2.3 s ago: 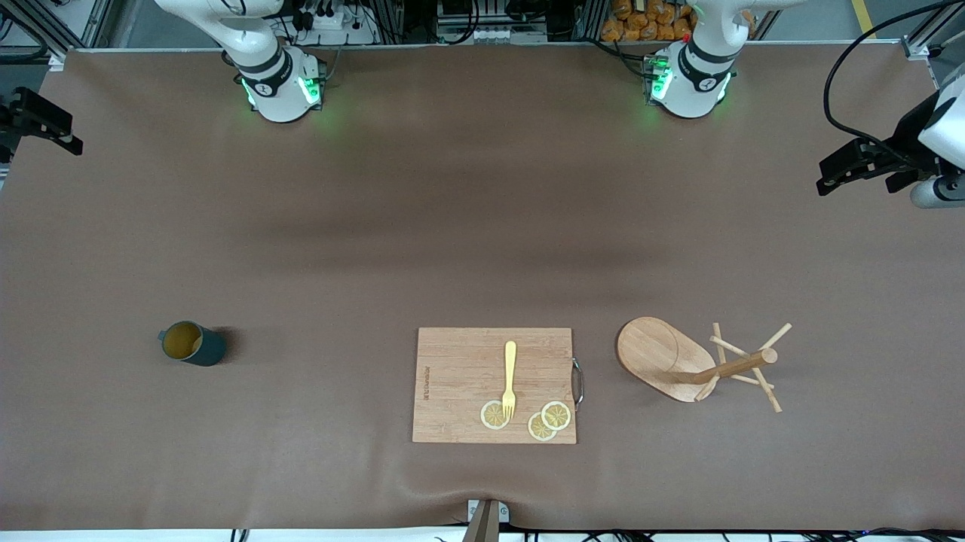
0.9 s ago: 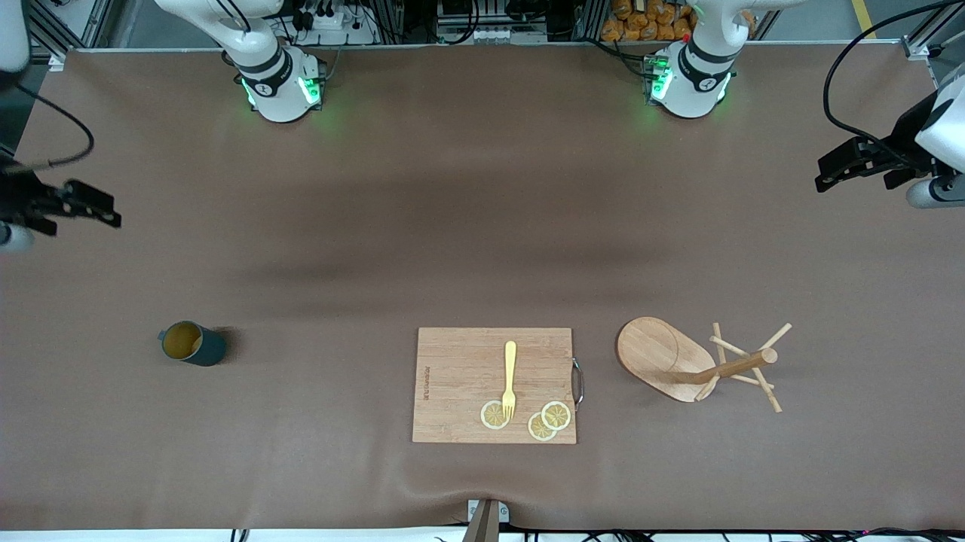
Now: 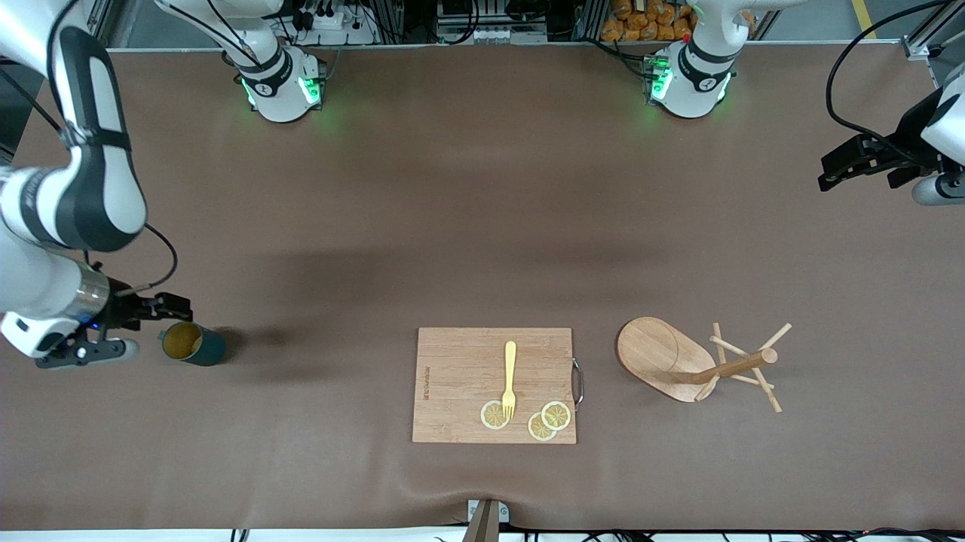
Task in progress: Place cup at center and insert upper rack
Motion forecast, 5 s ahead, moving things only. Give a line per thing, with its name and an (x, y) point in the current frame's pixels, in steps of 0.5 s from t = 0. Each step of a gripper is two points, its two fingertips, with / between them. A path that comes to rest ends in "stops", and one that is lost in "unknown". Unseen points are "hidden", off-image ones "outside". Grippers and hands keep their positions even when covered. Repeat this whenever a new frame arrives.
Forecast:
dark teal mug: (193, 343) (193, 343) (193, 343) (193, 343) (193, 343) (204, 339) (245, 323) (323, 294) (409, 260) (467, 235) (482, 226)
robot's right gripper: (138, 324)/(186, 316) (161, 339)/(204, 334) (178, 336)/(218, 332) (194, 336)/(216, 331) (199, 335)/(201, 335) (203, 334)/(205, 333) (242, 317)/(244, 317) (326, 290)/(328, 290) (420, 246)/(422, 246) (477, 223)/(479, 223) (495, 215)/(497, 215)

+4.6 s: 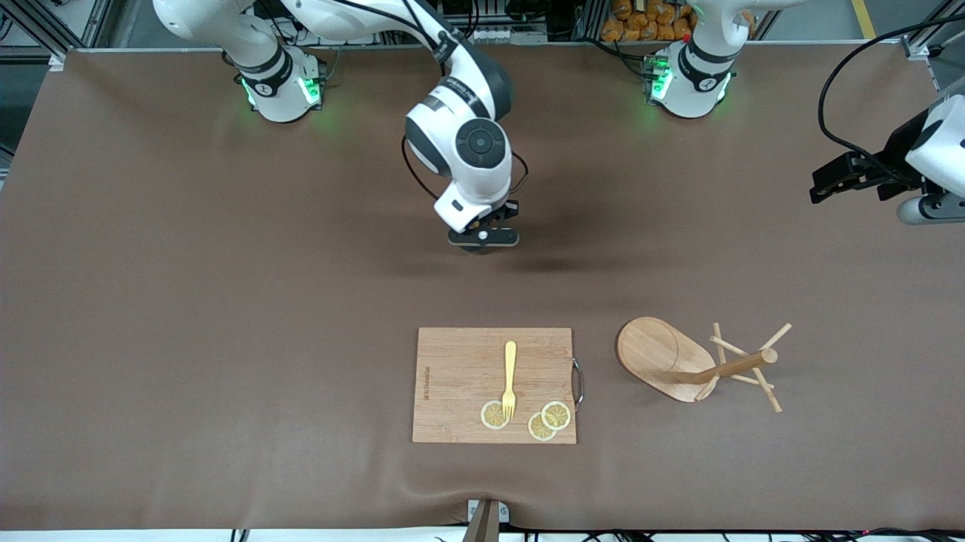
robot's left gripper: (815, 198)/(877, 194) (811, 200)/(873, 197) (806, 200)/(867, 197) (801, 199)/(863, 197) (788, 197)/(849, 196) (751, 189)/(812, 184) (697, 177)/(756, 166) (568, 185)/(618, 161) (484, 196)/(520, 169) (472, 210)/(502, 183) (464, 216)/(493, 190)
robot's right gripper: (483, 221)/(485, 221) (497, 214)/(499, 214) (501, 210)/(502, 210) (507, 215)/(508, 215) (505, 219)/(518, 219) (492, 224)/(534, 224) (364, 213)/(418, 213) (193, 231)/(250, 226) (90, 240)/(151, 230) (61, 242)/(122, 229) (59, 242)/(119, 228)

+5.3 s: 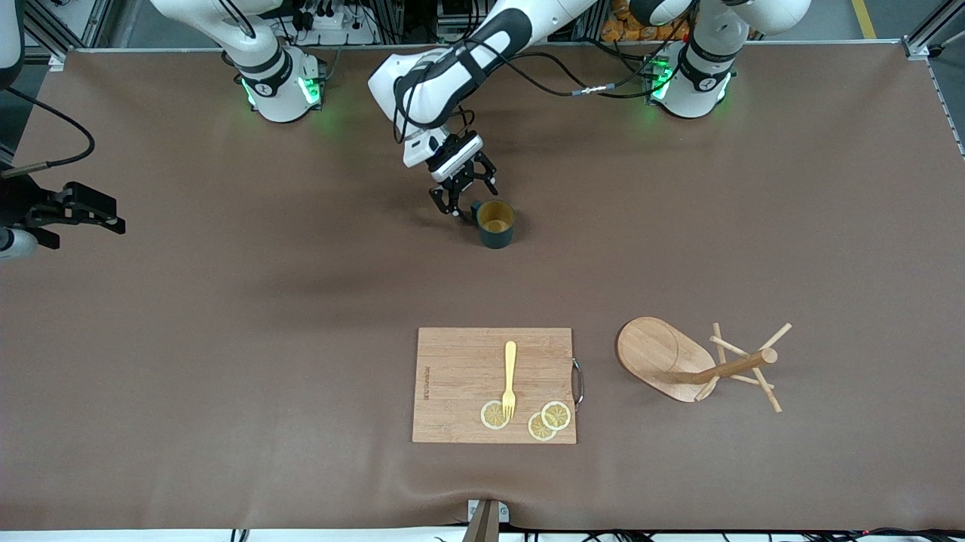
dark teal mug: (493, 223) (493, 223) (493, 223) (493, 218) (494, 209) (564, 211) (664, 267) (681, 301) (691, 318) (704, 332) (712, 341)
robot's left gripper: (466, 218)/(494, 194) (467, 220)/(489, 200) (476, 216)/(485, 208) (471, 215)/(477, 210) (469, 200)/(474, 193) (539, 195)/(545, 185) (665, 257)/(667, 245) (694, 296)/(694, 283) (713, 320)/(713, 308) (722, 330)/(721, 318) (731, 339)/(729, 327)
robot's right gripper: (60, 242)/(121, 228) (61, 242)/(122, 228) (60, 242)/(121, 228) (30, 234)/(92, 224) (26, 232)/(87, 223) (18, 214)/(79, 208) (10, 191)/(71, 188) (3, 184)/(65, 181) outside/(62, 177) outside/(56, 174) outside/(56, 171)

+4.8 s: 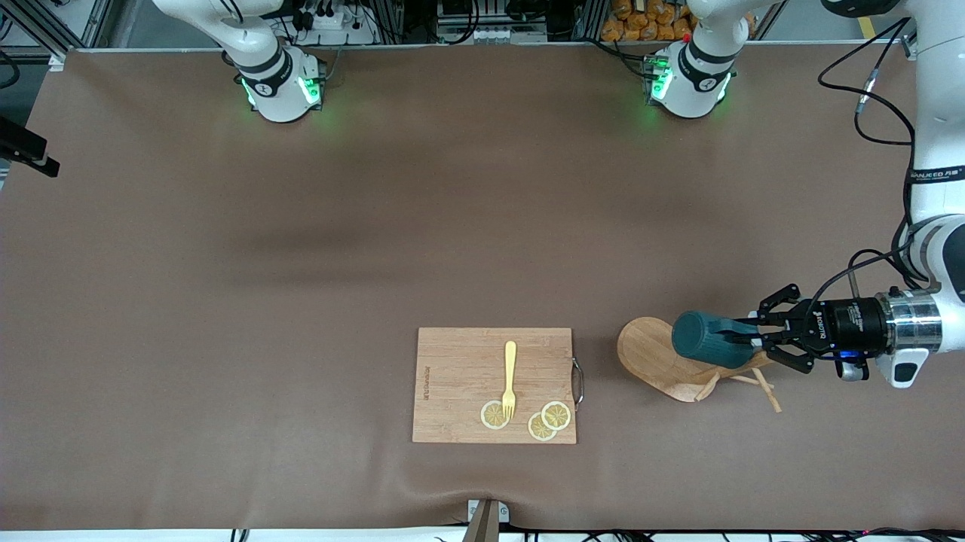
robot's left gripper: (733, 338)/(731, 326) (728, 340)/(726, 328) (728, 341)/(727, 329) (732, 342)/(731, 331) (733, 349)/(730, 324) (747, 359)/(739, 308) (782, 349)/(769, 296) (813, 312)/(800, 260) (788, 260)/(793, 217) (748, 242)/(781, 208) (770, 220)/(823, 202)
robot's right gripper: outside/(56, 171) outside/(59, 171) outside/(61, 170) outside/(62, 170) outside/(63, 170) outside/(64, 170) (4, 173)/(69, 170) (9, 174)/(73, 171) stops

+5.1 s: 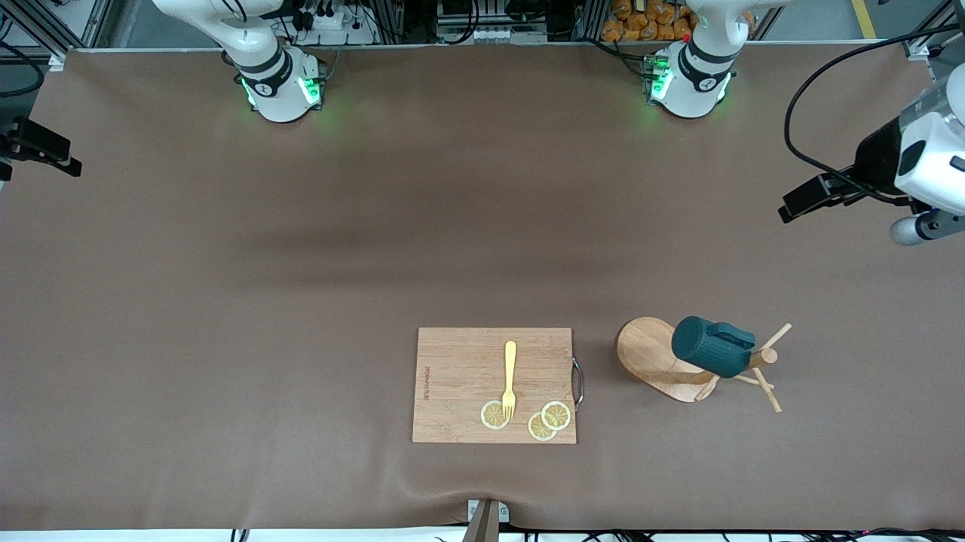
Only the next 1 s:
robot's left gripper: (783, 217)/(838, 200) (808, 204)/(865, 191) (824, 187)/(881, 176)

